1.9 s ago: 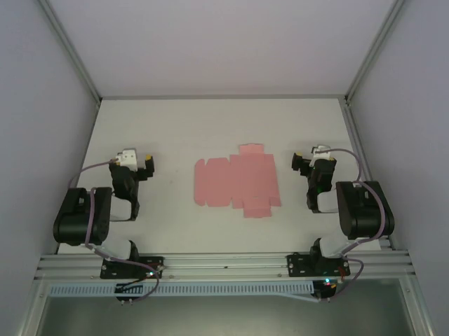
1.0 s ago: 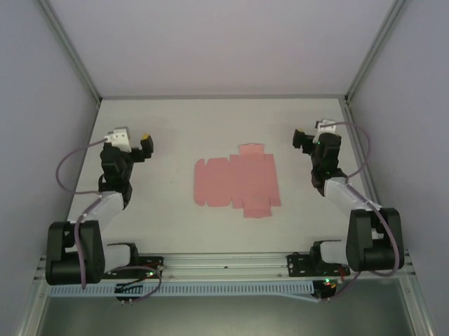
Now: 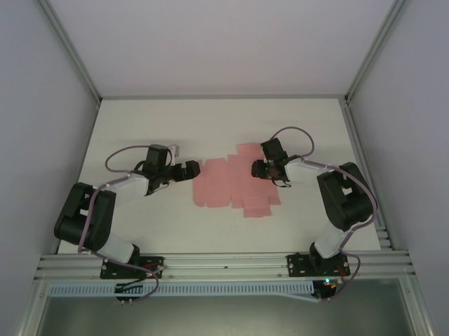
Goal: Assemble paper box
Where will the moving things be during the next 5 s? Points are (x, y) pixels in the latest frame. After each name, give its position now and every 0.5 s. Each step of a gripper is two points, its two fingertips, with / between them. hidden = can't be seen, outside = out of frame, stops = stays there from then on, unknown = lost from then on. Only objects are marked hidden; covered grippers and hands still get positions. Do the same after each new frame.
pink paper box: (239, 181) (239, 180) (240, 179) (240, 179) (237, 173) (237, 156) (241, 146) (247, 140) (246, 138) (238, 161) (235, 174)
robot's left gripper: (181, 171)/(199, 167) (194, 178)/(211, 174) (201, 177)/(214, 172) (197, 173)/(213, 169) (198, 183)/(202, 183) (206, 156)/(206, 156) (211, 141)/(211, 141) (205, 141)/(205, 141) (199, 138)/(199, 138) (170, 145)/(195, 147) (164, 151)/(190, 151)
robot's right gripper: (255, 171)/(265, 172) (255, 169)/(263, 172) (256, 169)/(263, 172) (254, 168)/(262, 171) (254, 169)/(262, 172) (255, 152)/(273, 155) (276, 150)/(293, 151) (278, 148)/(286, 144) (282, 148)/(282, 148) (267, 171)/(267, 171) (268, 172)/(268, 172)

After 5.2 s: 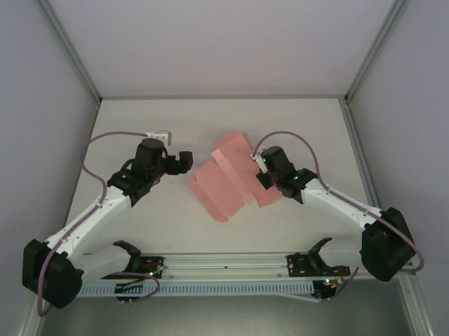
pink paper box: (235, 178) (236, 186) (235, 189) (234, 190) (230, 190) (227, 190) (228, 187) (228, 187) (227, 187) (228, 188) (232, 190)
robot's left gripper: (163, 153)/(188, 152) (166, 152)/(191, 151) (184, 144)/(207, 146) (193, 150)/(214, 155) (202, 156)/(222, 164) (203, 155)/(223, 162) (176, 167)/(196, 168) (195, 167)/(203, 168) (204, 168)/(204, 168) (209, 168)/(209, 168) (215, 173)/(215, 173)
robot's right gripper: (265, 167)/(265, 167) (253, 162)/(253, 161) (247, 162)/(247, 162) (247, 162)/(247, 162) (247, 163)/(247, 163) (246, 164)/(246, 164) (251, 161)/(251, 161) (250, 162)/(250, 162) (251, 163)/(252, 163) (253, 167)/(253, 166) (254, 169)/(254, 169)

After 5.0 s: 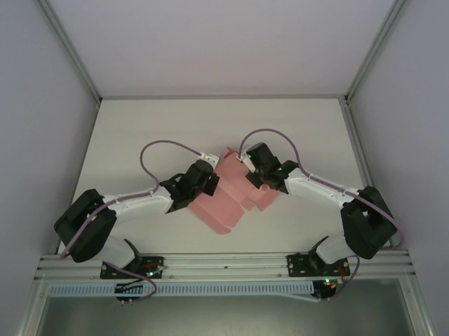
pink paper box: (232, 190) (231, 191) (229, 191) (228, 190) (233, 181) (237, 184) (239, 187) (240, 189) (241, 191) (241, 192) (238, 194)
robot's left gripper: (215, 173)/(215, 173) (217, 175)/(222, 178) (184, 159)/(206, 161) (176, 161)/(199, 162) (167, 150)/(189, 149) (179, 157)/(198, 159) (196, 167)/(209, 172) (209, 172)/(219, 178) (211, 173)/(221, 180) (212, 176)/(222, 183) (214, 174)/(224, 181)
robot's right gripper: (254, 169)/(254, 169) (252, 171)/(252, 171) (251, 171)/(251, 170) (249, 170)/(249, 170) (244, 153)/(244, 152) (242, 161)/(242, 161) (242, 163)/(242, 163) (244, 165)/(244, 165) (246, 165)/(246, 165) (245, 166)/(245, 166) (242, 171)/(242, 171)

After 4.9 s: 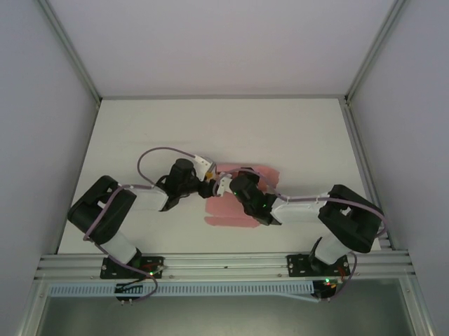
pink paper box: (239, 193) (235, 197) (232, 199) (229, 199) (227, 199) (225, 199) (224, 199) (224, 198) (221, 191) (219, 182) (217, 176)
robot's left gripper: (214, 174)/(224, 181) (216, 175)/(219, 176) (215, 172)/(215, 172) (204, 172)/(217, 177) (214, 174)/(214, 174) (212, 173)/(212, 173) (213, 172)/(213, 172) (212, 172)/(212, 172) (213, 170)/(213, 170) (198, 154)/(199, 154) (195, 157)/(196, 157)
robot's right gripper: (244, 169)/(244, 169) (241, 174)/(241, 174) (240, 174)/(240, 174) (240, 174)/(240, 174) (238, 178)/(240, 172) (240, 150)/(266, 136) (224, 160)/(245, 150) (220, 169)/(240, 159) (222, 167)/(242, 157) (251, 137)/(278, 131) (239, 152)/(262, 144)

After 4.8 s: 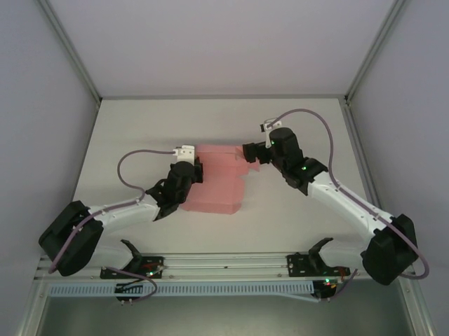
pink paper box: (217, 176) (218, 175) (218, 174) (220, 172) (220, 173) (217, 172) (213, 174) (212, 176) (211, 177) (208, 177) (207, 177)
robot's right gripper: (249, 144)/(274, 138) (233, 150)/(254, 143) (242, 147)/(264, 145) (261, 172)/(285, 173) (248, 157)/(272, 155) (232, 162)/(256, 158) (259, 154)/(284, 153) (267, 155)/(287, 155) (243, 162)/(256, 156) (227, 169)/(239, 161) (239, 162)/(253, 155)

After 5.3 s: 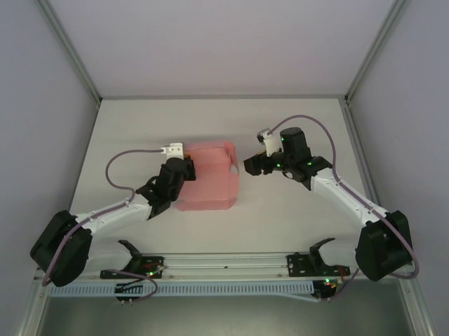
pink paper box: (207, 176) (209, 176) (211, 175) (216, 171) (215, 172) (214, 173) (208, 171) (204, 178) (208, 179) stops
robot's left gripper: (188, 155)/(188, 155) (190, 155)/(190, 155) (191, 157)/(191, 157) (193, 154)/(193, 154) (194, 154)/(194, 154) (188, 157)/(188, 157) (197, 143)/(198, 143) (221, 153)/(221, 154) (228, 167)/(227, 170) (238, 147)/(233, 172) (185, 114)/(210, 127)
robot's right gripper: (244, 162)/(256, 155) (230, 165)/(239, 156) (226, 155)/(233, 151) (234, 145)/(235, 144) (235, 142)/(236, 142) (217, 155)/(237, 144) (249, 141)/(274, 138) (276, 161)/(303, 163) (282, 171)/(308, 175) (279, 175)/(305, 178) (246, 164)/(266, 158)

